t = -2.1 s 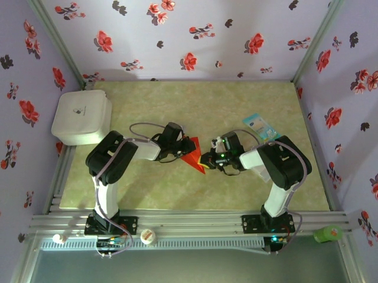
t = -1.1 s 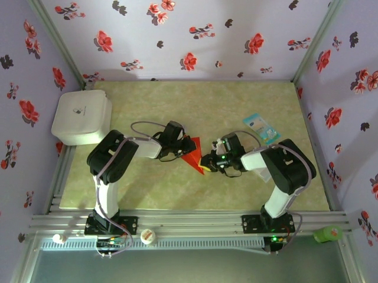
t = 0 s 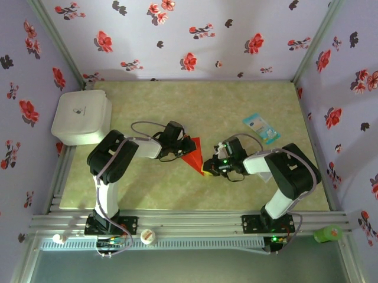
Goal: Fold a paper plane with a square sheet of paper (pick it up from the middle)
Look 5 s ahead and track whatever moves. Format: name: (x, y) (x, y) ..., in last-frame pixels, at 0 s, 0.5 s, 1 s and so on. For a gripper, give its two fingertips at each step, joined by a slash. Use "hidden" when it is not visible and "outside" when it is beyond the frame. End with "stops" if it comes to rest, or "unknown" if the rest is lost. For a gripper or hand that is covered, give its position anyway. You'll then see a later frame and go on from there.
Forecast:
robot's right gripper: (202, 170)/(203, 171) (203, 172)/(204, 172) (205, 170)/(209, 172) (196, 162)/(196, 162) (198, 167)/(198, 167) (200, 170)/(200, 170) (202, 170)/(202, 170) (201, 171)/(201, 171) (202, 171)/(202, 171) (203, 167)/(203, 167) (197, 159)/(197, 159)

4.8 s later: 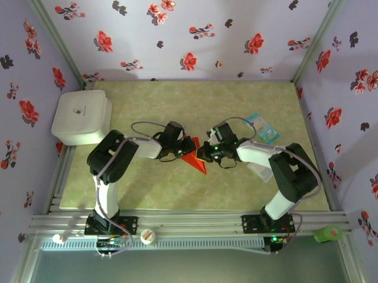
robot's left gripper: (195, 148)/(195, 148) (195, 148)/(195, 148) (194, 148)/(196, 147) (196, 151)/(197, 151) (197, 155)/(198, 155) (192, 149)/(193, 149) (186, 143)/(187, 142) (178, 136)/(179, 135) (189, 135)/(190, 135) (199, 154)/(200, 154) (199, 154)/(200, 154)
robot's right gripper: (197, 157)/(197, 157) (199, 161)/(199, 161) (201, 163)/(201, 163) (201, 163)/(201, 163) (201, 163)/(201, 163) (201, 163)/(201, 163) (201, 163)/(201, 163) (201, 164)/(201, 164) (201, 164)/(201, 164) (201, 164)/(201, 164) (202, 167)/(202, 167)

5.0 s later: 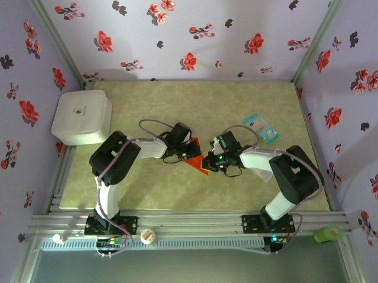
robot's left gripper: (199, 154)/(200, 154) (198, 154)/(199, 154) (198, 154)/(199, 154) (198, 153)/(198, 153) (198, 153)/(198, 153) (198, 153)/(198, 153) (197, 153)/(198, 153) (196, 153)/(198, 152) (199, 161)/(199, 161) (197, 158)/(197, 158) (184, 144)/(185, 143)
robot's right gripper: (202, 167)/(202, 167) (201, 169)/(201, 169) (206, 175)/(206, 175) (202, 163)/(202, 163) (200, 167)/(200, 167) (207, 174)/(207, 174) (202, 164)/(202, 164) stops

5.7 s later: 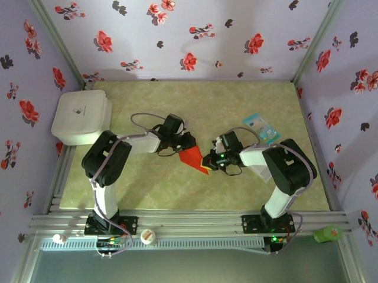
robot's left gripper: (194, 145)/(195, 144) (192, 150)/(193, 149) (192, 150)/(193, 149) (191, 150)/(192, 149) (191, 149)/(191, 149) (190, 149)/(191, 149) (190, 149)/(191, 149) (190, 149)/(190, 149) (190, 149)/(190, 149) (190, 149)/(190, 148) (187, 141)/(193, 138)
robot's right gripper: (202, 166)/(202, 166) (203, 166)/(203, 166) (196, 161)/(196, 161) (203, 172)/(204, 172) (207, 171)/(212, 174) (205, 171)/(209, 174) (206, 172)/(210, 175) (205, 171)/(208, 174) (202, 167)/(206, 170) (202, 163)/(204, 165) (207, 161)/(207, 161)

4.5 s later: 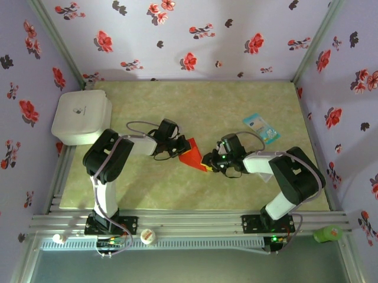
red folded paper: (191, 154) (192, 153) (196, 154) (200, 156) stops
robot's left gripper: (190, 149)/(190, 148) (187, 142)/(193, 138) (165, 135)/(174, 131) (145, 140)/(154, 134) (142, 140)/(151, 134) (163, 146)/(168, 142) (182, 146)/(185, 144) (194, 146)/(196, 145) (195, 150)/(196, 149) stops
robot's right gripper: (202, 163)/(204, 165) (207, 161)/(207, 161) (232, 141)/(232, 141) (221, 154)/(221, 154) (194, 171)/(199, 167) (202, 162)/(203, 163) (200, 165)/(200, 165) (199, 164)/(199, 164) (199, 162)/(200, 164) (214, 156)/(217, 160) (212, 157)/(214, 159)

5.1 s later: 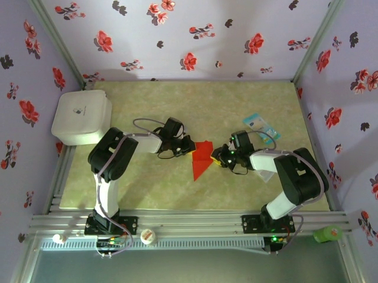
robot's right gripper: (212, 156)/(214, 159) (210, 160)/(213, 163) (207, 158)/(210, 161) (208, 148)/(211, 152) (206, 147)/(210, 149) (207, 145)/(209, 147) (210, 148)/(210, 148) (207, 152)/(207, 152) stops

